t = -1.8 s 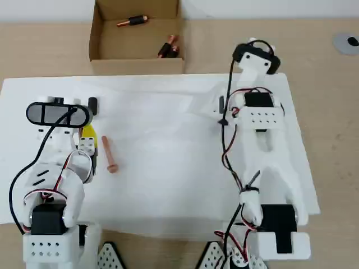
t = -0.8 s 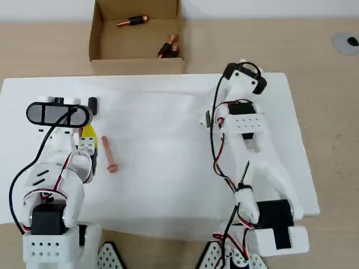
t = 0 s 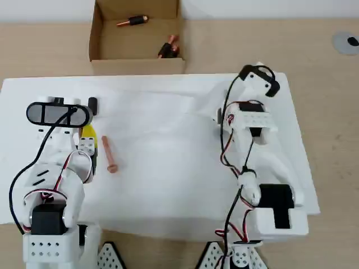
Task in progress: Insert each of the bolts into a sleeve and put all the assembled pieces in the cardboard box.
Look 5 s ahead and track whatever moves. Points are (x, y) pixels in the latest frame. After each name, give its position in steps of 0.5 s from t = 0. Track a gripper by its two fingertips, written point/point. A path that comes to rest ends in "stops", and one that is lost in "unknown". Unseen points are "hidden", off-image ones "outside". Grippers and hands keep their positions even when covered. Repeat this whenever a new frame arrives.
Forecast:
right gripper: (225, 118)/(244, 127) (217, 118)/(237, 126) (219, 91)/(239, 100) (219, 85)/(240, 92) (205, 98)/(226, 100) (195, 106)/(217, 103) (191, 114)/(208, 102) (199, 113)/(214, 96) (199, 111)/(210, 93) (182, 116)/(189, 97) (191, 118)/(198, 100)

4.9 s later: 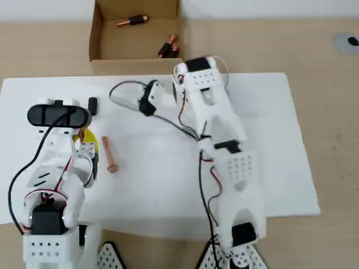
copper bolt: (81, 135) (82, 136) (82, 137) (82, 138) (82, 138) (82, 138) (82, 138) (76, 130) (65, 117) (54, 107) (51, 84)
black sleeve: hidden hidden hidden (234, 113) hidden hidden hidden hidden hidden hidden (159, 130)
left gripper: (78, 130)/(86, 128) (78, 133)/(87, 132) (78, 136)/(87, 135) (78, 138)/(88, 137) (78, 138)/(88, 137) (78, 138)/(88, 137) (78, 138)/(88, 137) (71, 130)/(82, 127) (59, 116)/(70, 112) (43, 104)/(56, 99) (36, 79)/(49, 74)
right gripper: (185, 119)/(192, 101) (213, 114)/(223, 96) (240, 108)/(254, 92) (260, 105)/(276, 90) (250, 110)/(264, 96) (240, 115)/(253, 101) (240, 106)/(249, 96) (228, 78)/(238, 71) (206, 57)/(219, 51) (179, 106)/(191, 96) (155, 136)/(165, 126)

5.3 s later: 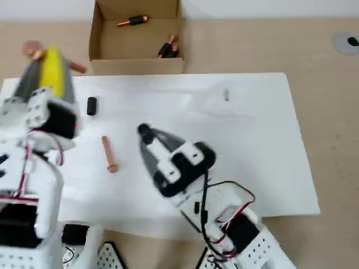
copper bolt: (55, 59) (121, 91) (118, 99) (124, 96) (111, 119) (104, 142) (103, 153) (101, 154) (106, 155) (113, 157) (126, 154)
black sleeve: (146, 133) (123, 160) (119, 163) (119, 163) (119, 163) (119, 162) (118, 162) (117, 162) (118, 162) (121, 162) (128, 155)
left gripper: (39, 53)/(53, 47) (108, 83)/(126, 79) (109, 92)/(125, 90) (115, 91)/(131, 89) (99, 113)/(115, 110) (89, 135)/(107, 131) (89, 146)/(106, 143) (87, 147)/(104, 144) (92, 148)/(110, 145) (95, 149)/(116, 150) (88, 144)/(115, 147)
right gripper: (141, 138)/(152, 129) (118, 168)/(126, 151) (115, 172)/(123, 154) (114, 171)/(125, 152) (114, 170)/(122, 153) (113, 170)/(122, 154) (113, 170)/(120, 154) (112, 169)/(120, 154) (113, 171)/(120, 154) (117, 170)/(124, 154) (121, 160)/(131, 147)

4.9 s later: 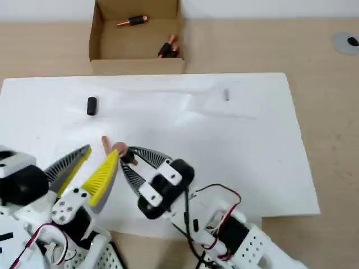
copper bolt: (125, 154) (142, 127) (147, 48) hidden hidden hidden hidden hidden (153, 53) stops
black sleeve: (127, 156) (144, 128) hidden hidden hidden hidden hidden hidden (153, 53) stops
left gripper: (90, 146)/(117, 149) (58, 131)/(85, 128) (38, 134)/(63, 125) (39, 143)/(64, 133) (43, 147)/(68, 138) (52, 154)/(76, 146) (64, 156)/(87, 142) (75, 157)/(99, 135) (86, 157)/(109, 128) (90, 157)/(113, 129) (98, 158)/(118, 138)
right gripper: (121, 161)/(131, 148) (138, 132)/(149, 121) (143, 55)/(155, 47) (142, 23)/(153, 18) (145, 35)/(155, 31) (145, 50)/(159, 45) (172, 47)/(189, 43) (206, 40)/(226, 37) (237, 32)/(262, 28) (251, 22)/(287, 16) (252, 34)/(293, 27)

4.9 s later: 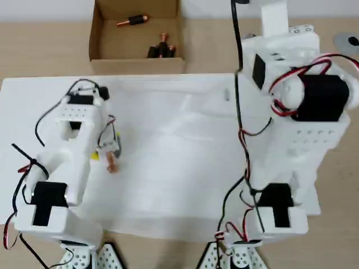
copper bolt: (109, 155) (113, 155) (108, 151) (102, 127) (103, 161) (104, 160) (104, 160) (104, 160) (104, 160) (105, 162) (105, 165)
left gripper: (95, 159)/(118, 134) (107, 157)/(119, 154) (101, 151)/(113, 154) (97, 125)/(102, 135) (98, 156)/(100, 167) (100, 153)/(101, 165) (101, 150)/(103, 164) (96, 157)/(102, 158) (92, 165)/(100, 152) (92, 169)/(99, 159) (93, 169)/(97, 161)
right gripper: (250, 35)/(291, 27) (259, 33)/(305, 26) (259, 33)/(305, 26) (259, 33)/(305, 26) (258, 35)/(304, 28) (255, 44)/(298, 36) (252, 53)/(293, 44) (242, 63)/(282, 52) (233, 73)/(270, 61) stops

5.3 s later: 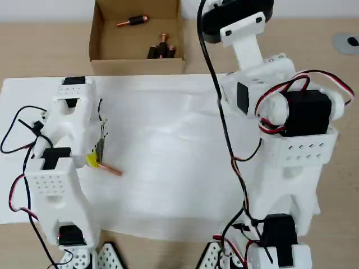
copper bolt: (104, 166) (59, 137) (15, 108) (5, 123) (4, 149) (3, 174) (6, 176) (9, 177) stops
left gripper: (95, 167)/(98, 160) (53, 140)/(62, 133) (11, 113)/(25, 107) (2, 126)/(13, 121) (1, 150)/(8, 144) (0, 174)/(2, 167) (2, 174)/(7, 168) (3, 175)/(11, 169) (5, 175)/(16, 170) (6, 174)/(17, 169) (7, 173)/(19, 168)
right gripper: (233, 73)/(270, 61) (206, 80)/(239, 66) (178, 87)/(209, 71) (148, 94)/(175, 78) (117, 101)/(140, 86) (85, 109)/(105, 94) (85, 110)/(104, 96) (85, 110)/(103, 98) (85, 111)/(102, 100) (86, 109)/(99, 101) (86, 109)/(98, 103)

